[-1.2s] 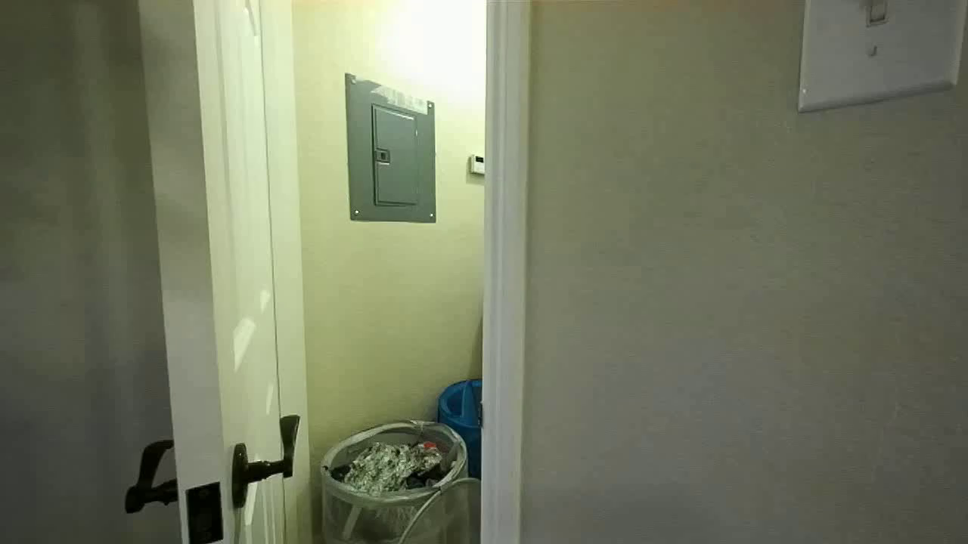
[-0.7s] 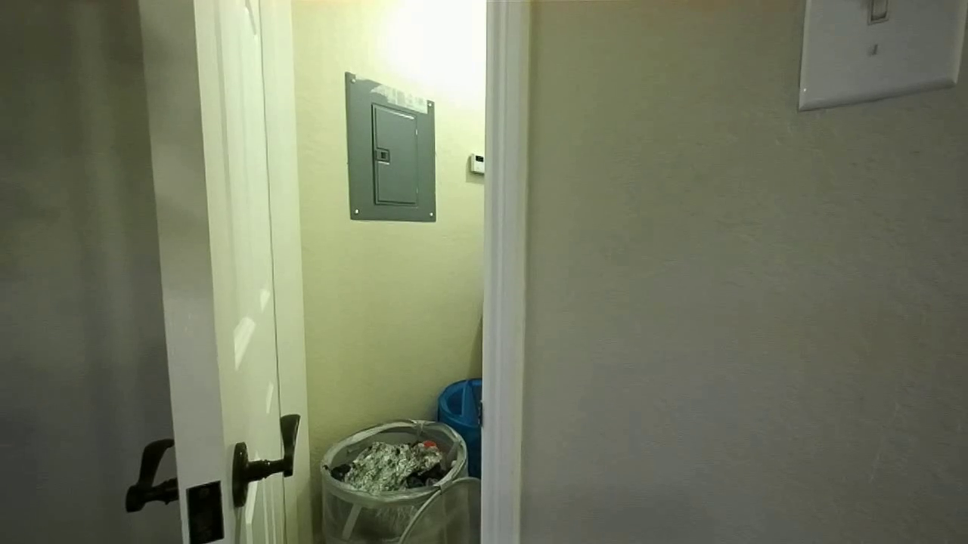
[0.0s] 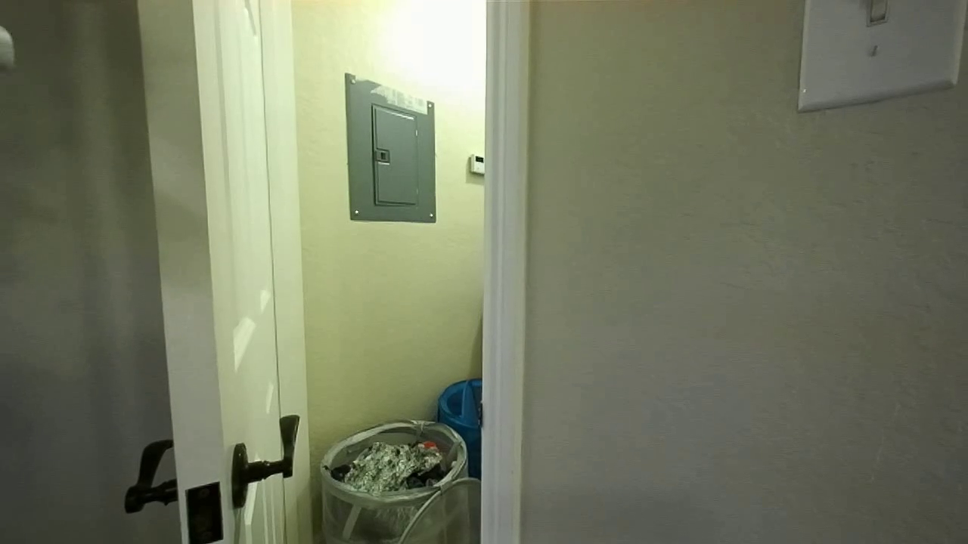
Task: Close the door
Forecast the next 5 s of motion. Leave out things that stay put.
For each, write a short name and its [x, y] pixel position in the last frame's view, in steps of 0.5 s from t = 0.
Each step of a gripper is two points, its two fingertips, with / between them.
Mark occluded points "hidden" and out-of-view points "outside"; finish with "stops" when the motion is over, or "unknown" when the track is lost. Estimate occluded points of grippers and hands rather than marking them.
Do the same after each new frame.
white paneled door: [221, 272] [221, 272] [229, 272] [253, 272] [284, 272] [312, 272] [337, 272] [361, 272] [371, 272] stops
gripper: outside [10, 388]/[34, 342] [140, 341]/[145, 324] [199, 324]/[200, 323] [262, 318]/[262, 317] [337, 314]/[336, 313] [394, 323]/[393, 322] [425, 319]/[424, 318] [433, 316]/[432, 314] [399, 337]/[396, 335] [312, 346]/[299, 335]

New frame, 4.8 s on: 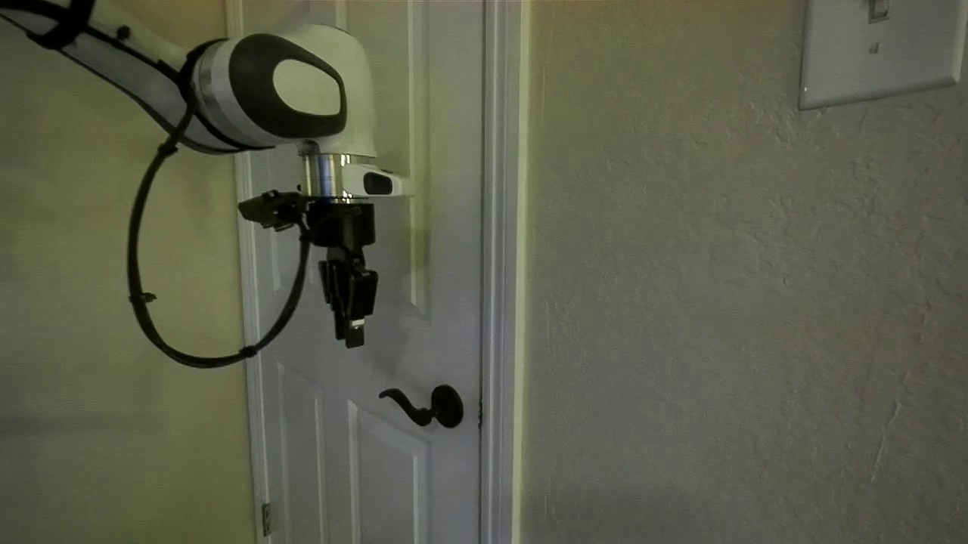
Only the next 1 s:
gripper: [355, 347]/[345, 340] [230, 333]/[215, 316] [218, 333]/[201, 313]

